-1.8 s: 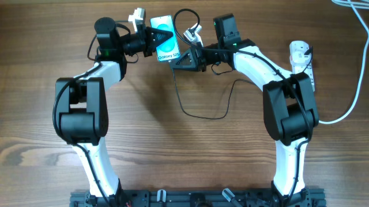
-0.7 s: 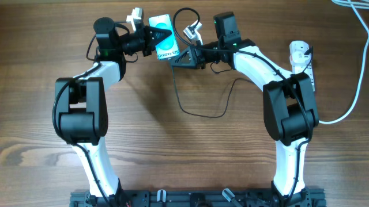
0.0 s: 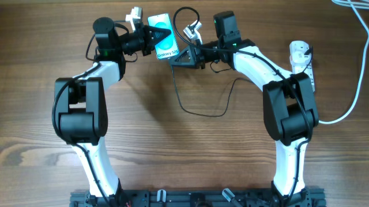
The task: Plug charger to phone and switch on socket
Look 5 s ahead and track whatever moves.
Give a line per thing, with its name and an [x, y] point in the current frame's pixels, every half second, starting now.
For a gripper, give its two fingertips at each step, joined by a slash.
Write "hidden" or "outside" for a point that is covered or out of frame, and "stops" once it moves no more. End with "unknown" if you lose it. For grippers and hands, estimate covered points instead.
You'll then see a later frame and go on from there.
Galaxy phone with turquoise screen: [163, 36] [163, 35] [163, 35] [165, 39] [173, 44] [183, 50] [193, 56] [194, 61] [192, 65] [188, 68] [176, 70]
black charger cable: [231, 92] [231, 91] [231, 91] [230, 94] [232, 97] [236, 100] [240, 103] [241, 104] [242, 105] [240, 106] [236, 105]
robot's left gripper: [171, 34]/[171, 34] [171, 33]/[171, 33] [170, 33]/[170, 32] [172, 36]/[172, 36] [173, 39]/[173, 39] [196, 57]/[196, 57] [201, 57]/[201, 57] [200, 58]/[200, 58] [196, 64]/[198, 61] [193, 68]/[202, 53] [179, 67]/[187, 49]
robot's right gripper: [171, 62]/[171, 62] [171, 61]/[171, 61] [171, 60]/[171, 60] [173, 61]/[175, 64] [195, 66]/[202, 69] [214, 73]/[232, 69] [227, 76]/[247, 75] [228, 80]/[248, 79] [228, 80]/[248, 79] [229, 81]/[250, 79] [236, 80]/[260, 79]

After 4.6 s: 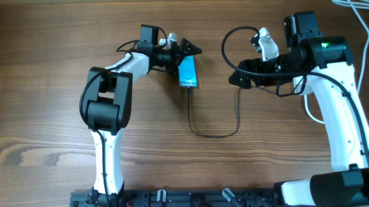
Galaxy phone with turquoise screen: [187, 69] [174, 70] stops
robot's left gripper: [191, 68]/[201, 52] [176, 68]/[184, 49] [168, 74]/[180, 55] [164, 75]/[177, 56] [134, 75]/[147, 56] [146, 56]/[169, 46] [172, 63]/[197, 59] [172, 63]/[198, 59] [172, 63]/[198, 59] [172, 63]/[197, 60] [170, 68]/[196, 64]
robot's right gripper: [231, 80]/[252, 79] [236, 79]/[260, 79] [237, 80]/[260, 80] [239, 81]/[263, 81] [257, 65]/[288, 70] [330, 60]/[331, 60] [324, 65]/[324, 65] [312, 63]/[313, 63] [310, 63]/[310, 64] [306, 67]/[306, 67] [308, 82]/[308, 83]

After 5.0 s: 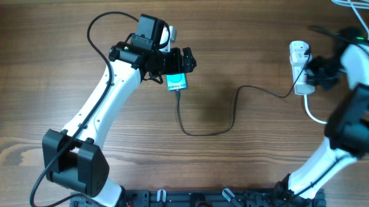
robot's left gripper: [170, 68]/[196, 64] [156, 71]/[183, 69] [139, 86]/[167, 87] [122, 103]/[149, 102] [123, 104]/[149, 103] [124, 104]/[150, 102] [108, 120]/[139, 123] [100, 111]/[132, 116] [116, 107]/[142, 112] stops
robot's right gripper: [308, 82]/[308, 83] [363, 64]/[363, 64] [313, 84]/[314, 84] [283, 86]/[306, 95] [279, 84]/[310, 98] stops

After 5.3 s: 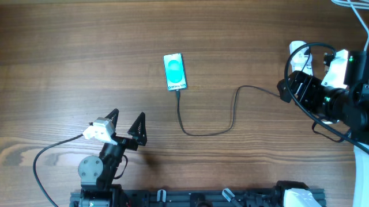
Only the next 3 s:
robot's right gripper: [279, 85]/[310, 98] [284, 66]/[316, 78] [267, 91]/[297, 90] [259, 106]/[289, 100] [259, 110]/[287, 103] stops

